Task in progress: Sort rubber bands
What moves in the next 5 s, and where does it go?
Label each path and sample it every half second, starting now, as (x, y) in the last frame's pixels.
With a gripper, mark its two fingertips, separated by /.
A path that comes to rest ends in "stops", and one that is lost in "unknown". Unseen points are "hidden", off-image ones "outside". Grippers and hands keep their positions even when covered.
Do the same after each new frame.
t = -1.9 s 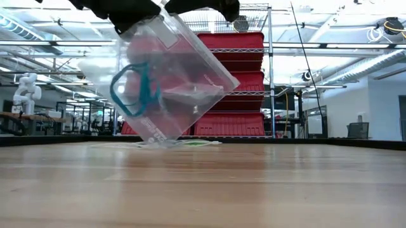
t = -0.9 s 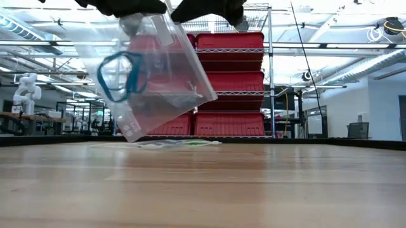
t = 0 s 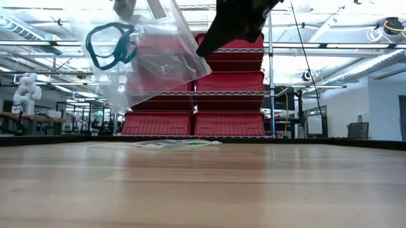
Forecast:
clear zip bag with blue rubber bands: (136, 43) (139, 47) (166, 64) (222, 86) (246, 149) (251, 153) (277, 154) (307, 153) stops
robot's left gripper: outside outside outside (232, 19)/(232, 19) (228, 90)/(229, 88) (198, 82)/(198, 81) (183, 70)/(183, 70) (174, 86)/(174, 86) (136, 125)/(136, 125) (145, 108)/(145, 108) (139, 94)/(139, 94)
robot's right gripper: (200, 55)/(200, 55) (210, 64)/(210, 64) (263, 46)/(264, 51) (297, 52)/(297, 54) (278, 58)/(278, 60) (245, 105)/(245, 105) (314, 167)/(314, 167) (337, 117)/(337, 117) (225, 96)/(225, 96) (176, 136)/(175, 127) (162, 149)/(158, 140)

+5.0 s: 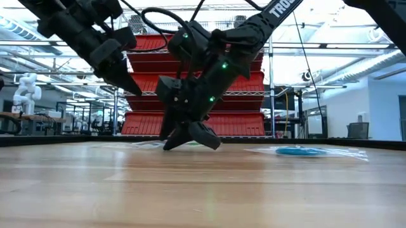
clear zip bag with teal rubber bands: (141, 145) (141, 145) (141, 145) (141, 145) (141, 145) (142, 143) (152, 128) (172, 99) (160, 85) (158, 85) (156, 84)
robot's left gripper: (140, 94)/(140, 94) (135, 91)/(135, 91) (134, 86)/(134, 86) (134, 87)/(134, 87) (134, 87)/(134, 87) (133, 88)/(133, 88) (136, 74)/(136, 74) (134, 29)/(134, 29) (160, 37)/(154, 28) (166, 48)/(164, 46) (163, 43)/(163, 43)
robot's right gripper: (163, 150)/(159, 141) (146, 151)/(143, 142) (159, 154)/(155, 146) (150, 157)/(147, 147) (160, 157)/(155, 147) (145, 164)/(143, 161) (157, 115)/(157, 115) (179, 52)/(179, 52) (174, 35)/(174, 35) (174, 35)/(174, 35) (177, 23)/(180, 30)

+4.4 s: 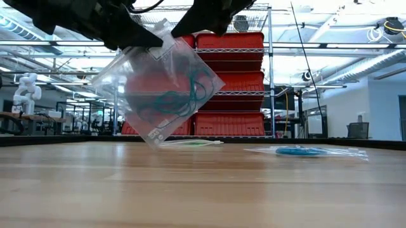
robot's left gripper: (165, 51)/(162, 46) (163, 44)/(163, 43) (163, 43)/(163, 43) (163, 40)/(162, 40) (162, 26)/(160, 22) (164, 33)/(162, 29) (168, 36)/(166, 33) (169, 35)/(168, 34) stops
robot's right gripper: (173, 34)/(173, 34) (182, 25)/(184, 29) (167, 25)/(169, 30) (167, 34)/(167, 34) (170, 38)/(170, 38) (169, 36)/(169, 36) (169, 37)/(169, 37) (169, 37)/(169, 37) (176, 17)/(178, 22) (174, 24)/(176, 29) (174, 26)/(174, 26)

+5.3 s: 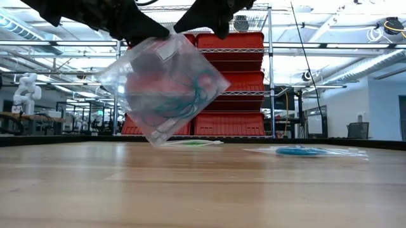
clear zip bag with teal rubber bands: (162, 86) (164, 87) (164, 90) (159, 94) (159, 94) (159, 95) (163, 97) (163, 99) (151, 119) (134, 151) (115, 151)
robot's left gripper: (169, 37)/(167, 34) (172, 36)/(171, 30) (171, 38)/(170, 37) (167, 44)/(167, 44) (168, 42)/(167, 41) (167, 42)/(167, 42) (167, 45)/(166, 43) (163, 54)/(162, 53) (157, 57)/(155, 55) (104, 93)/(95, 86) (91, 131)/(91, 130)
robot's right gripper: (175, 29)/(175, 29) (176, 31)/(176, 31) (177, 33)/(177, 33) (178, 29)/(178, 30) (171, 32)/(174, 38) (170, 39)/(170, 39) (172, 40)/(172, 40) (175, 39)/(175, 39) (199, 59)/(199, 59) (194, 110)/(194, 110) (176, 154)/(176, 154)

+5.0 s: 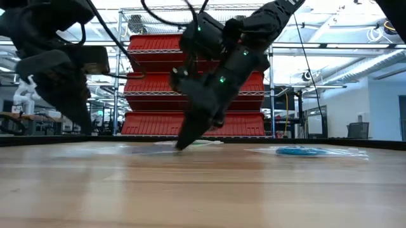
clear zip bag with teal rubber bands: (115, 151) (80, 152) (106, 151) (156, 151) (171, 153) (173, 153) (172, 152) (173, 138) (179, 104) (179, 79) (177, 58)
robot's left gripper: (91, 131)/(91, 130) (108, 90)/(108, 90) (112, 78)/(112, 78) (109, 71)/(109, 71) (96, 65)/(96, 65) (95, 69)/(95, 67) (100, 75)/(99, 71) (106, 77)/(105, 74) (119, 33)/(119, 33) (126, 25)/(125, 18) (139, 25)/(137, 13)
robot's right gripper: (176, 154)/(176, 154) (143, 118)/(143, 118) (142, 152)/(142, 152) (186, 158)/(186, 158) (191, 136)/(191, 136) (142, 132)/(143, 131) (151, 148)/(149, 147) (151, 148)/(150, 148) (171, 87)/(171, 87) (184, 26)/(184, 26) (177, 19)/(177, 19)

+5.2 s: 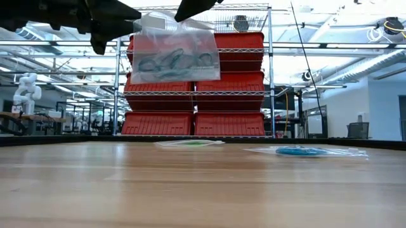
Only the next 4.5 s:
clear zip bag with teal rubber bands: (176, 49) (176, 47) (176, 46) (176, 46) (178, 49) (164, 83) (157, 96) (157, 98) (155, 101) (160, 97)
robot's left gripper: (142, 27)/(141, 16) (137, 24)/(136, 12) (137, 23)/(135, 10) (136, 13)/(135, 8) (134, 22)/(134, 22) (128, 53)/(128, 53) stops
robot's right gripper: (177, 19)/(177, 19) (177, 19)/(177, 19) (174, 12)/(174, 12) (174, 12)/(174, 12) (173, 7)/(173, 7) (139, 27)/(144, 35) (128, 39)/(133, 45) (128, 49)/(129, 50) (138, 62)/(139, 62) (162, 63)/(162, 64)

